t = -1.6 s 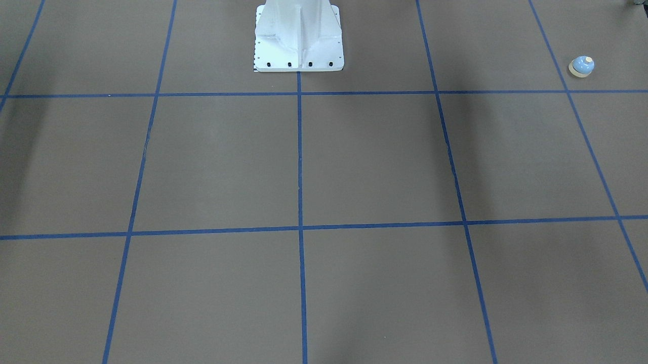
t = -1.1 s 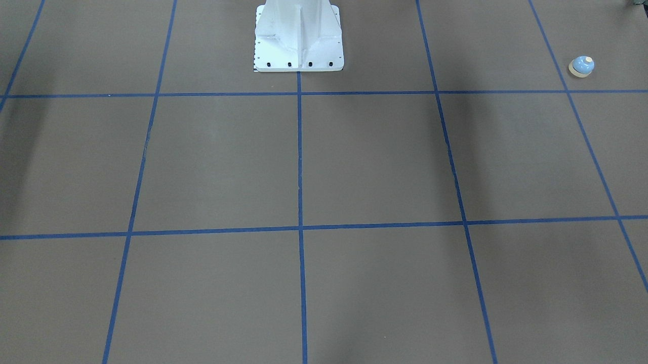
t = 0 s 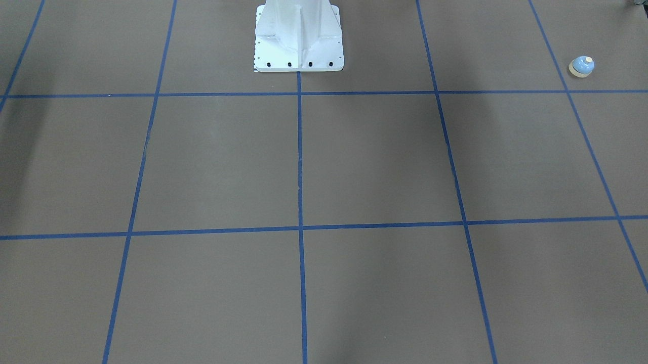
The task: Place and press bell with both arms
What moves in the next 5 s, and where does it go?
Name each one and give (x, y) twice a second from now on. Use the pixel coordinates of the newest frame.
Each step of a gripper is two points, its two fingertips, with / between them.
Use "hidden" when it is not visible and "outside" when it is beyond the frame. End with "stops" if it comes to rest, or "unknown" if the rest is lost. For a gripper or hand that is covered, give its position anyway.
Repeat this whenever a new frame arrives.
robot's left gripper: outside outside (647, 35)/(615, 68) (602, 37)/(589, 72) (582, 47)/(585, 79) (587, 49)/(599, 76) (586, 56)/(599, 81) (580, 51)/(593, 74) stops

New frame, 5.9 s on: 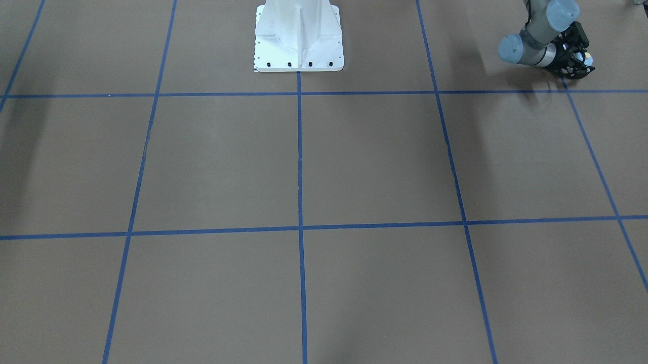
light blue bell: (583, 62) (600, 47) (606, 66) (607, 104) (607, 142) (557, 166) (484, 183) (421, 177) (366, 175) (344, 186) (322, 198)
robot's left gripper: (584, 54)/(591, 70) (599, 44)/(606, 61) (618, 22)/(621, 42) (626, 62)/(621, 84) (628, 134)/(614, 158) (580, 172)/(557, 193) (498, 196)/(466, 201) (430, 199)/(398, 194) (374, 188)/(345, 180) (325, 193)/(299, 185) (317, 216)/(293, 208)

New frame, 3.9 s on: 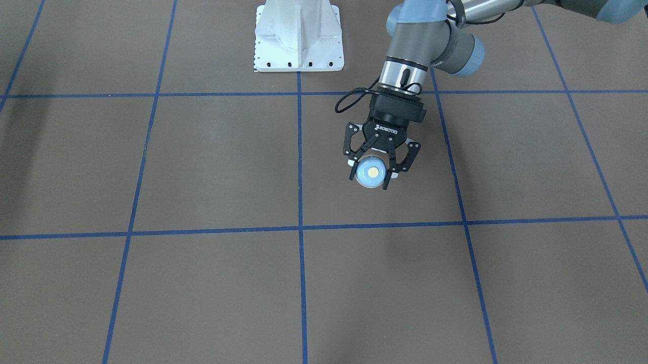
light blue bell: (371, 173) (348, 184) (326, 195) (305, 206) stops
robot's left gripper: (382, 190)/(353, 181) (333, 190)/(307, 182) (316, 213)/(292, 204) (313, 221)/(289, 214) (309, 220)/(284, 213) (312, 219)/(278, 208) (308, 231)/(271, 218) (368, 272)/(327, 259) (481, 288)/(440, 276) (579, 270)/(537, 257) (637, 237)/(594, 224)
robot's right gripper: outside outside outside outside outside outside outside outside (42, 177)/outside (186, 171)/(140, 170) (272, 190)/(246, 185)

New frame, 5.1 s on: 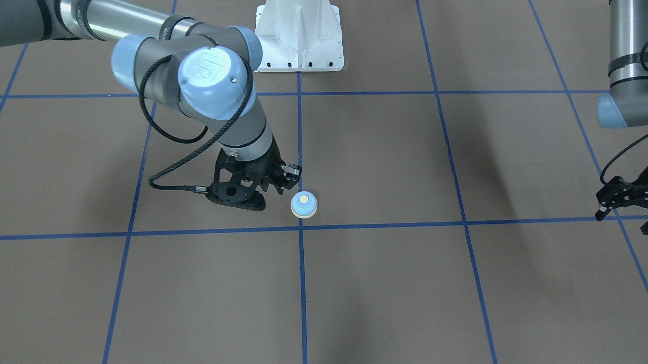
robot's left gripper: (641, 233)/(598, 220) outside/(618, 212) outside/(622, 208) outside/(623, 208) outside/(623, 207) outside/(623, 207) outside/(623, 206) outside/(623, 205) outside/(624, 205) outside/(638, 196) outside
robot's right gripper: (281, 192)/(263, 189) (304, 192)/(304, 192) (302, 200)/(302, 200) (304, 201)/(304, 201) (305, 205)/(305, 205) (306, 204)/(306, 204) (306, 203)/(306, 203) (310, 202)/(310, 202) (304, 190)/(304, 190) (241, 184)/(204, 184) (147, 172)/(98, 177)

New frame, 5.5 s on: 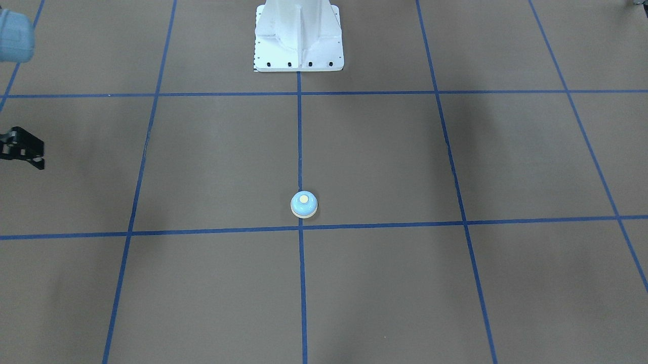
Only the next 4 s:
robot's right gripper: (41, 166)/outside outside outside outside outside outside outside outside outside

